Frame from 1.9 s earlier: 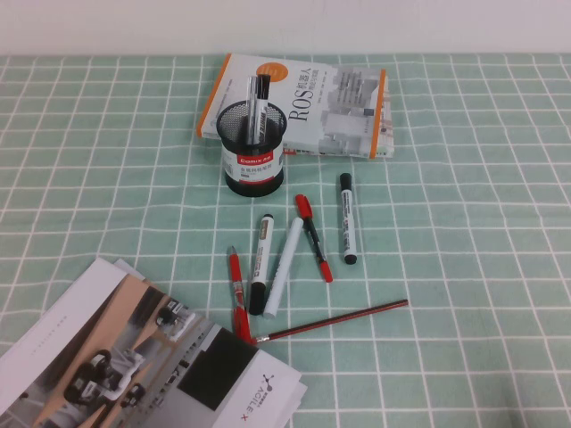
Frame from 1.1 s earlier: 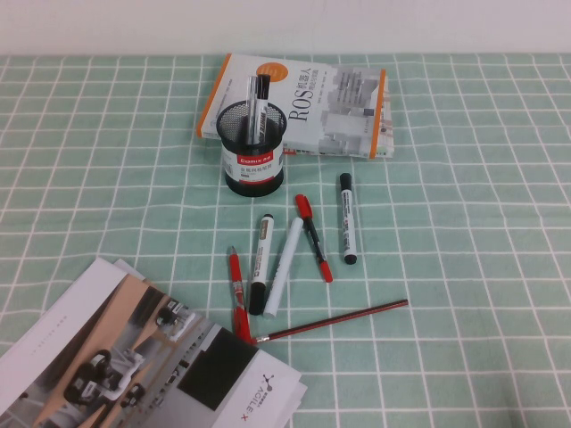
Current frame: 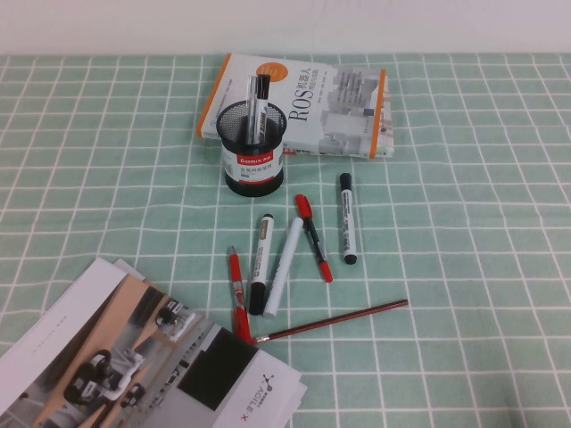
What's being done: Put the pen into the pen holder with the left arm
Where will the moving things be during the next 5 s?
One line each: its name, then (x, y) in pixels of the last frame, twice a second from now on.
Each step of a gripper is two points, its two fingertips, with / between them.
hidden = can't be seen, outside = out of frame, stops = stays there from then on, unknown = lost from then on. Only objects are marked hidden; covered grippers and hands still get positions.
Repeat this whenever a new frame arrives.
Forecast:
red gel pen with silver tip: (238, 296) (238, 296) (238, 296) (238, 296) (238, 296) (238, 296) (238, 296) (236, 297) (235, 294) (269, 185) (256, 108)
white marker with black cap: (261, 265) (261, 265) (261, 265) (261, 265) (261, 265) (261, 265) (262, 265) (261, 265) (262, 265) (281, 266) (281, 266)
robot's left gripper: outside outside (122, 254)/(122, 254) (226, 280)/(226, 280) (241, 281)/(255, 283) (225, 280)/(248, 283) (220, 276)/(252, 279) (210, 282)/(241, 285) (232, 288)/(241, 289) (274, 161)/(280, 163) (258, 80)/(265, 82)

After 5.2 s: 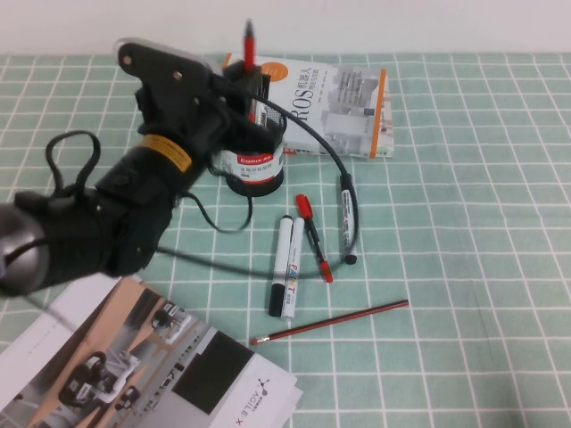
red gel pen with silver tip: (251, 78) (235, 76) (244, 94) (246, 114) stops
robot's left gripper: (244, 70)/(250, 71) (234, 54)/(240, 55) (242, 81)/(247, 82) (239, 101)/(256, 104) (213, 79)/(220, 80) (114, 156)/(114, 156) (54, 287)/(54, 287) outside outside outside outside

